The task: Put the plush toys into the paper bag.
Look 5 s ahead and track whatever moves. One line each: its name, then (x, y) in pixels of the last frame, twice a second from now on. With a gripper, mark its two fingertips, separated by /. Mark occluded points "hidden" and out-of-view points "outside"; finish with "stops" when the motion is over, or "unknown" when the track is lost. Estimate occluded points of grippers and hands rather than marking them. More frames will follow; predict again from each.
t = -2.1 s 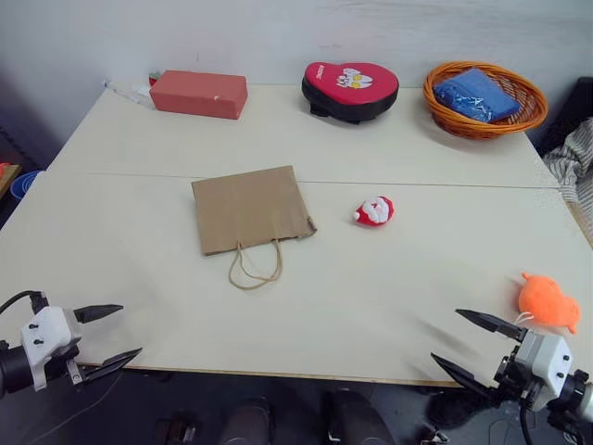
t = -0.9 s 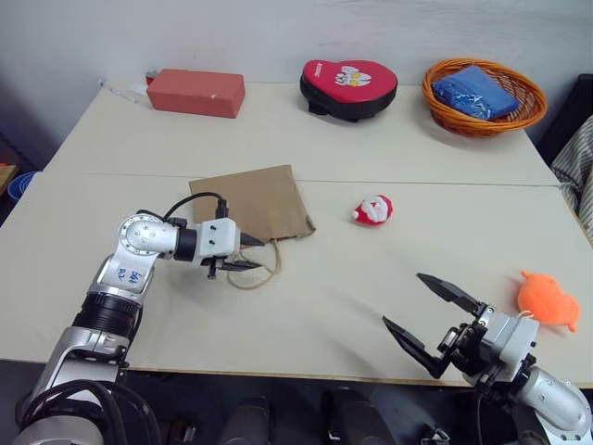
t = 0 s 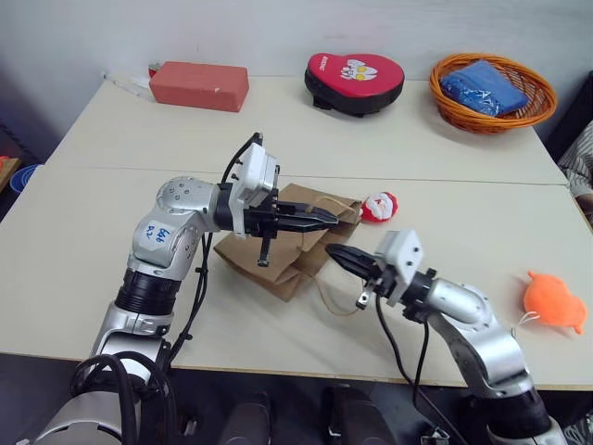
brown paper bag: (286, 239) (288, 241) (287, 237) (289, 237) (292, 238) (298, 240) (296, 243) (294, 245) (293, 244) (291, 243) (286, 241)
orange plush toy: (553, 301) (551, 299) (549, 298) (550, 298) (552, 299) (557, 301) (549, 291) (521, 276) (414, 243) (330, 242) (302, 242)
left gripper: (337, 218)/(337, 222) (345, 213)/(345, 217) (312, 166)/(312, 171) (312, 168)/(312, 173) (320, 181)/(320, 185) (323, 184)/(323, 189) (325, 187)/(325, 192) (326, 190)/(326, 195) (325, 190)/(325, 194) (329, 188)/(329, 193) (330, 187)/(330, 191)
right gripper: (326, 246)/(325, 248) (291, 260)/(290, 263) (294, 261)/(293, 264) (369, 263)/(354, 277) (464, 266)/(432, 293) (553, 309)/(510, 326) (544, 294)/(519, 307) (518, 275)/(507, 285) (423, 243)/(415, 258) (337, 237)/(335, 249) (314, 230)/(312, 247)

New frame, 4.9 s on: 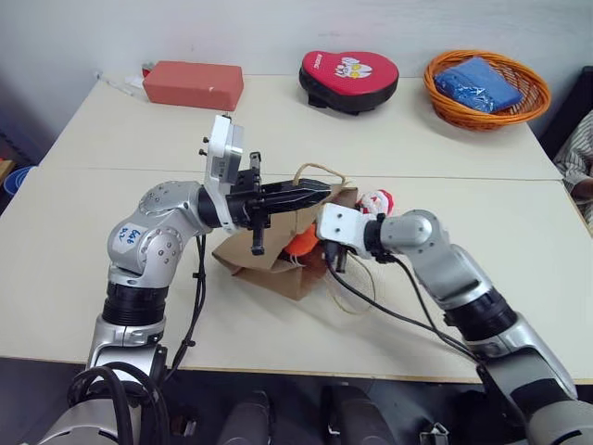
brown paper bag: (287, 241) (282, 243) (281, 245) (274, 247) (276, 248) (272, 248) (271, 246) (269, 243) (269, 242) (267, 243) (284, 236)
orange plush toy: (302, 240) (301, 249) (299, 253) (293, 253) (295, 254) (292, 254) (291, 254) (289, 254) (289, 252) (287, 250) (299, 243)
Santa plush toy: (374, 205) (374, 205) (375, 206) (367, 204) (367, 205) (362, 212) (349, 223) (310, 223) (300, 222) (297, 222) (310, 212)
left gripper: (331, 187)/(331, 192) (328, 184)/(328, 189) (321, 185)/(321, 190) (315, 185)/(315, 190) (313, 183)/(313, 187) (310, 183)/(310, 188) (310, 185)/(310, 190) (317, 188)/(317, 192) (316, 190)/(316, 194) (315, 190)/(315, 195) (318, 179)/(318, 184)
right gripper: (307, 232)/(306, 243) (343, 222)/(337, 262) (467, 252)/(442, 280) (444, 219)/(421, 248) (377, 192)/(366, 217) (366, 205)/(363, 218) (354, 214)/(351, 233) (312, 208)/(306, 239) (380, 242)/(370, 265) (355, 276)/(352, 281) (348, 246)/(348, 249)

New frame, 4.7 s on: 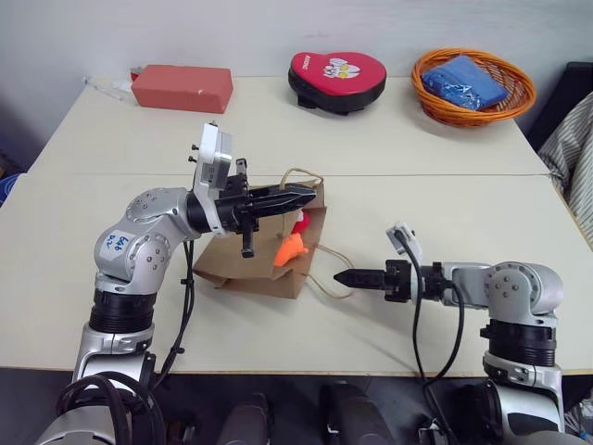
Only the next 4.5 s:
brown paper bag: (267, 243) (295, 231) (323, 220) (324, 217) (326, 217) (335, 219) (333, 218) (323, 218) (326, 237) (337, 275)
orange plush toy: (286, 250) (308, 237) (329, 224) (330, 222) (331, 221) (340, 222) (337, 220) (323, 217) (327, 233) (334, 270)
Santa plush toy: (296, 222) (318, 206) (340, 191) (343, 190) (342, 190) (351, 192) (350, 191) (344, 192) (354, 214) (378, 271)
left gripper: (316, 190)/(316, 195) (319, 172)/(319, 177) (322, 155)/(322, 159) (290, 159)/(298, 182) (256, 173)/(274, 215) (251, 217)/(277, 255) (285, 224)/(317, 258) (294, 222)/(319, 246) (293, 244)/(295, 247) (283, 255)/(284, 258)
right gripper: (334, 275)/(334, 278) (357, 226)/(358, 229) (381, 177)/(382, 181) (382, 184)/(384, 193) (392, 204)/(395, 221) (394, 241)/(394, 263) (327, 259)/(327, 262) (316, 262)/(316, 265) (347, 269)/(346, 272) (447, 277)/(447, 280)

